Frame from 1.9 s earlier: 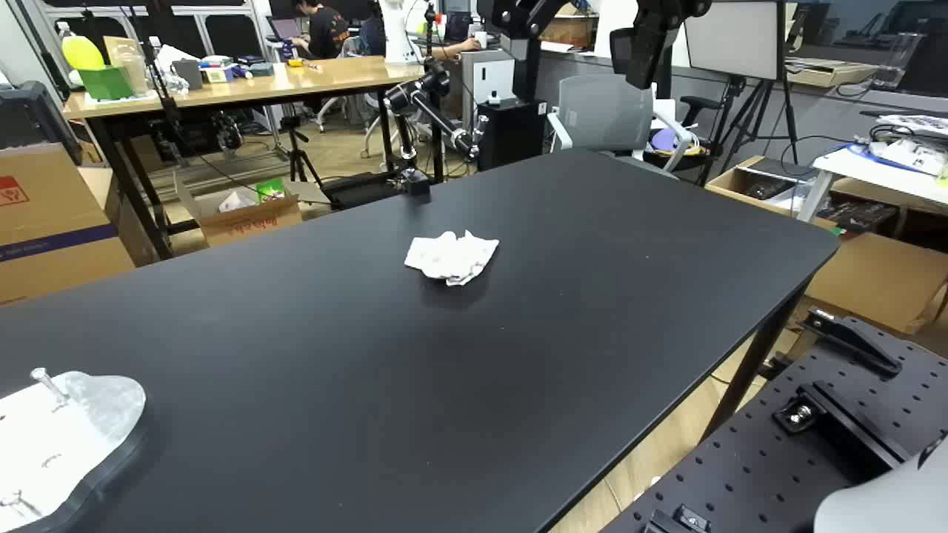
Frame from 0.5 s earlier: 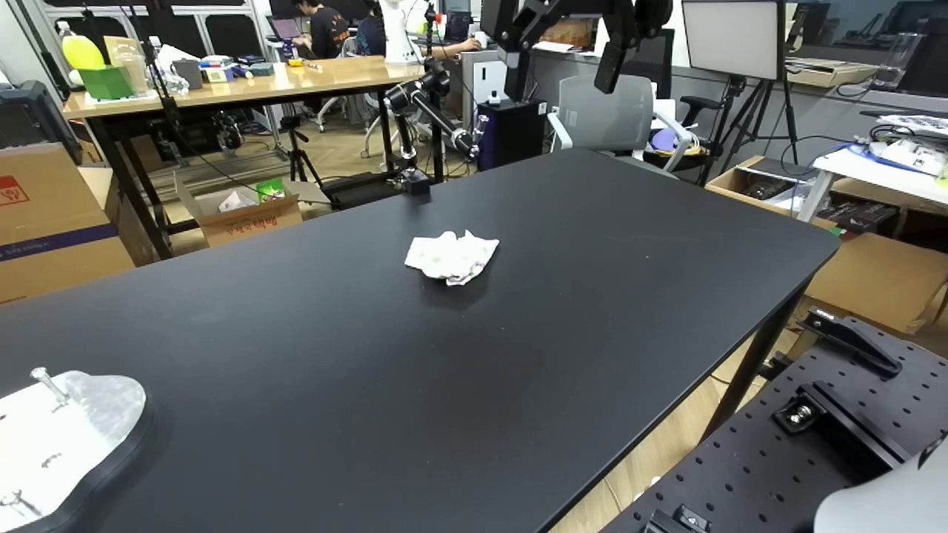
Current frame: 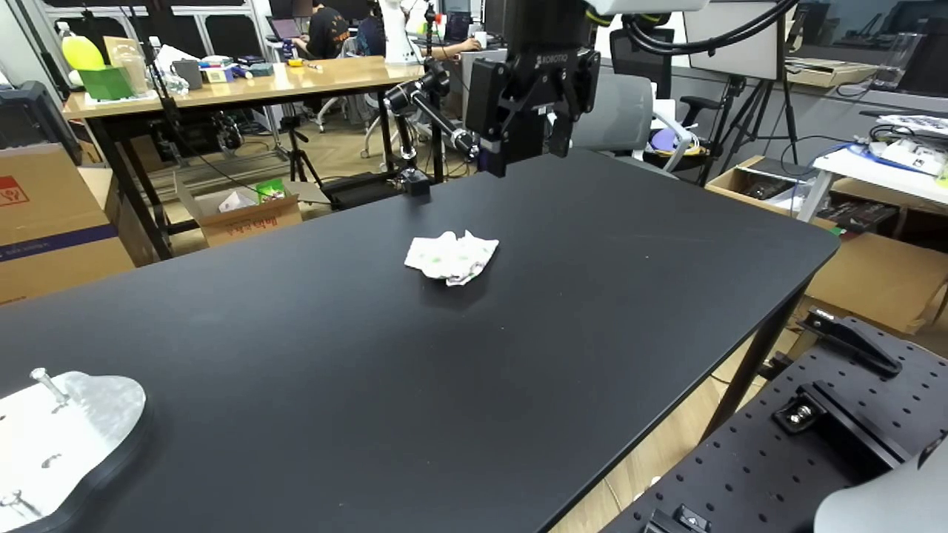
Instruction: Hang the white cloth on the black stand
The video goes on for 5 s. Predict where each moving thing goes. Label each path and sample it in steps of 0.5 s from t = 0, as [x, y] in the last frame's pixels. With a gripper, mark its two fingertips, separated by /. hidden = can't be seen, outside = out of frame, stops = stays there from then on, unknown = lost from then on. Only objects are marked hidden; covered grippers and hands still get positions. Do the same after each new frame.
black two-finger gripper: [495, 175]/[560, 155] [478, 177]/[543, 157] [460, 201]/[523, 182] [475, 231]/[532, 209] [462, 233]/[517, 207] [447, 238]/[501, 211] [429, 259]/[485, 237] [430, 272]/[478, 255] [436, 270]/[463, 263] stops

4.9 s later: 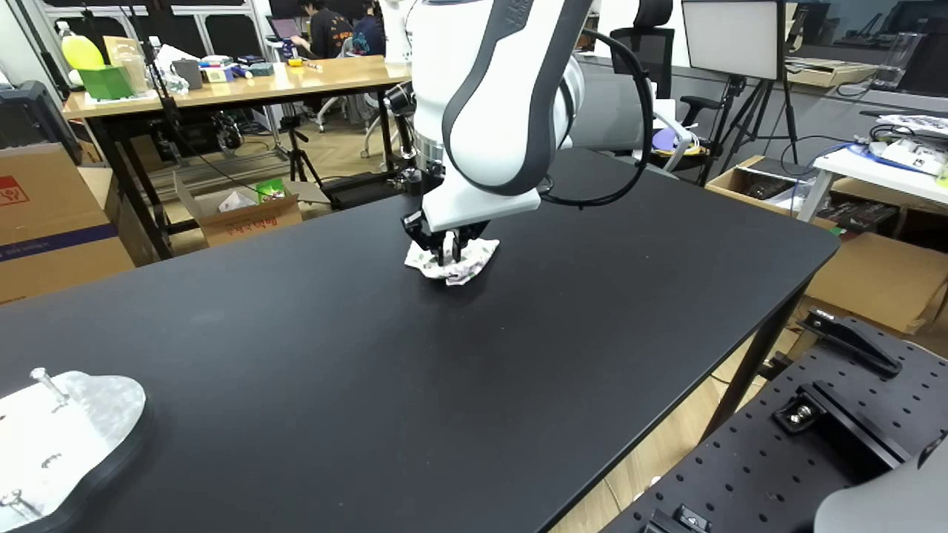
white patterned cloth: [452, 258] [452, 258] [452, 258] [452, 258] [450, 241] [441, 173] [433, 106] [447, 76] [476, 72] [485, 116] [481, 127]
black two-finger gripper: [440, 265]/[456, 261] [433, 271]/[473, 261] [433, 276]/[483, 264] [449, 278]/[471, 272] [454, 253]/[462, 250] [451, 162]/[459, 159] [448, 72]/[457, 69] [462, 32]/[471, 29] [487, 26]/[496, 23] [494, 71]/[503, 69] [488, 81]/[496, 79]

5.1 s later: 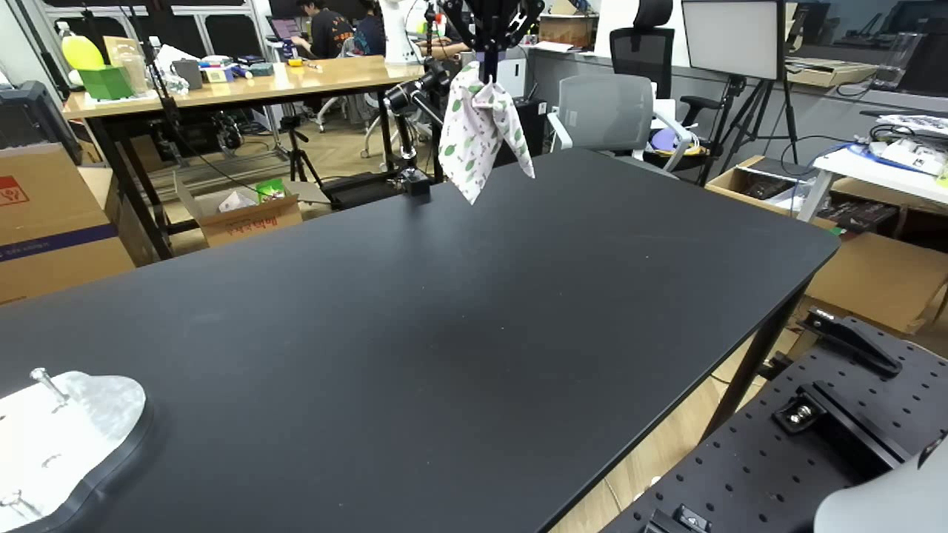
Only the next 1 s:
black two-finger gripper: [486, 83]/[493, 81] [471, 84]/[480, 82] [455, 96]/[464, 95]

